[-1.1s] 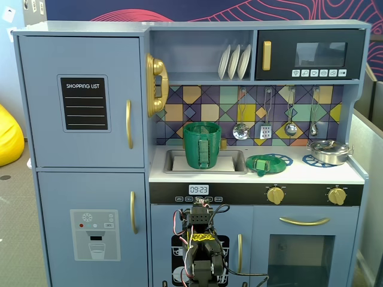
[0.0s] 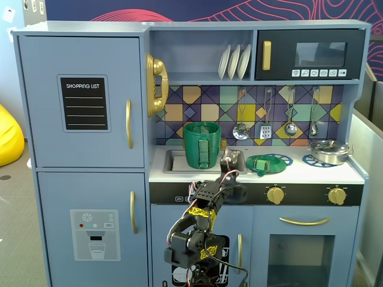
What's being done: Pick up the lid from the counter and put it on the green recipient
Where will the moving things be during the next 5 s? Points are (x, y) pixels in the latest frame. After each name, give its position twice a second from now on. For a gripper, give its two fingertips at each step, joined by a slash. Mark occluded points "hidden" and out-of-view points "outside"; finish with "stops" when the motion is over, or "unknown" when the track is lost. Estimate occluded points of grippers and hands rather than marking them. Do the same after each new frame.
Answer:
green plastic lid: (266, 164) (266, 164) (266, 164) (266, 164) (264, 163) (256, 132) (220, 117) (203, 118) (203, 124) stops
black robot gripper: (241, 189)/(232, 187) (259, 175)/(244, 172) (266, 170)/(251, 167) (268, 165)/(253, 163) (264, 163)/(256, 162) (257, 132)/(247, 131) (225, 118)/(215, 117) (210, 119)/(200, 119) (209, 124)/(199, 124) stops

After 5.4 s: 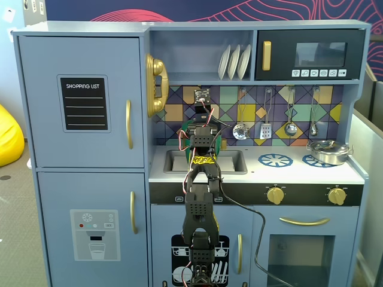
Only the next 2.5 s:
black robot gripper: (212, 126)/(196, 126) (211, 146)/(197, 146) (209, 165)/(198, 165) (207, 188)/(199, 188) (204, 214)/(201, 214) (205, 215)/(202, 214)

